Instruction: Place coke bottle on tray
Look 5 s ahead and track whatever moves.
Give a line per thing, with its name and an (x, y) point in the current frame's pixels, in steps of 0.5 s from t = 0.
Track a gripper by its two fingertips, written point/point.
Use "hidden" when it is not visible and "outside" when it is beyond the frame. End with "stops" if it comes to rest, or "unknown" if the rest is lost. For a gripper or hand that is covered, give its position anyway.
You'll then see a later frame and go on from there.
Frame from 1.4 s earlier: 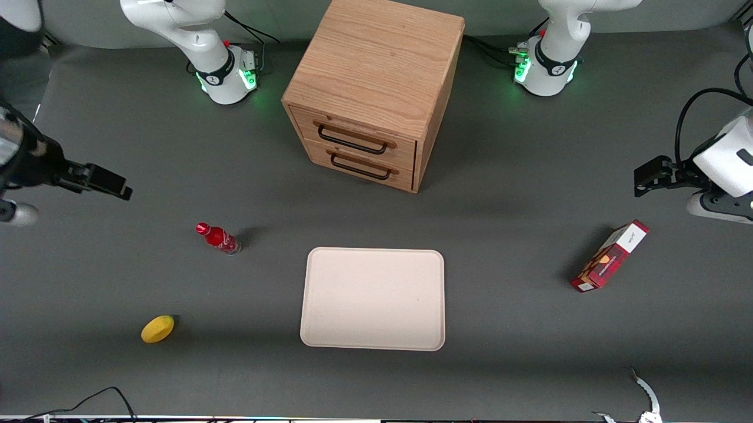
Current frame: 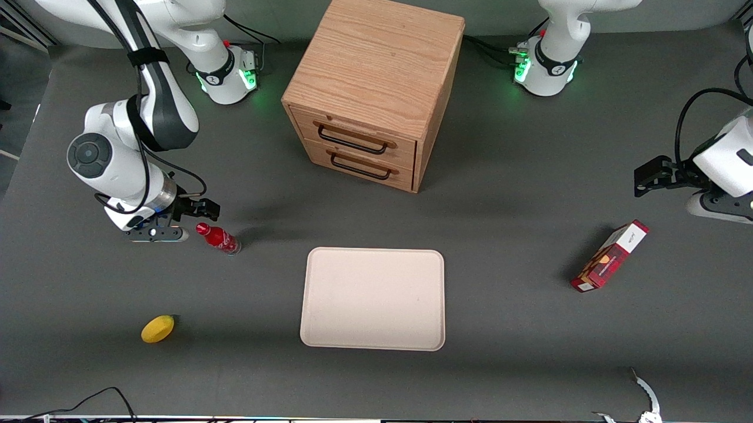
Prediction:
gripper: (181, 218)/(215, 218) (187, 219)/(217, 217) (199, 220)/(209, 219) (204, 219)/(204, 219) (193, 220)/(214, 218) (177, 226)/(212, 223) (149, 228)/(189, 223) (158, 230)/(197, 225) (183, 234)/(218, 229) (192, 234)/(218, 230) (200, 234)/(212, 232)

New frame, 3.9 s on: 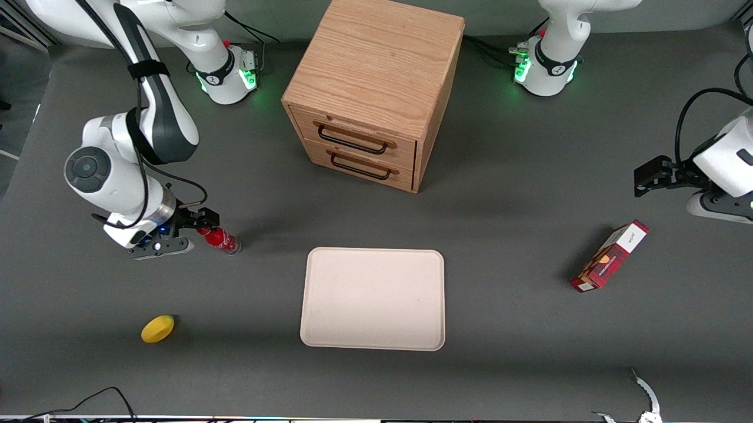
red coke bottle: (219, 239) (219, 239) (219, 239) (214, 237) (190, 229) (227, 238) (263, 247) (288, 265) (303, 291) (315, 312) (315, 313)
gripper: (180, 235)/(215, 229) (190, 234)/(219, 229) (200, 234)/(212, 232) (200, 234)/(211, 232) (151, 217)/(165, 215) (108, 191)/(125, 188) (197, 232)/(211, 227) (284, 258)/(297, 255) (292, 293)/(305, 291) (299, 303)/(312, 301) (301, 306)/(313, 304)

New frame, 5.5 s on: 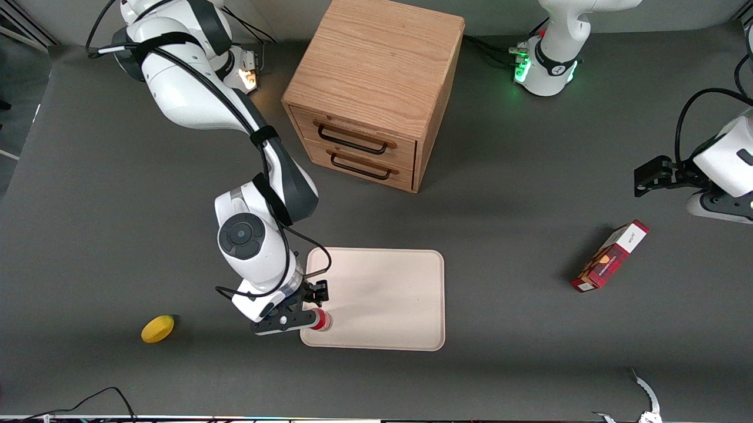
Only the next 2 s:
gripper: (295, 308)/(320, 304) (288, 308)/(326, 302) (276, 302)/(316, 297) (190, 264)/(234, 264) (113, 218)/(157, 217)

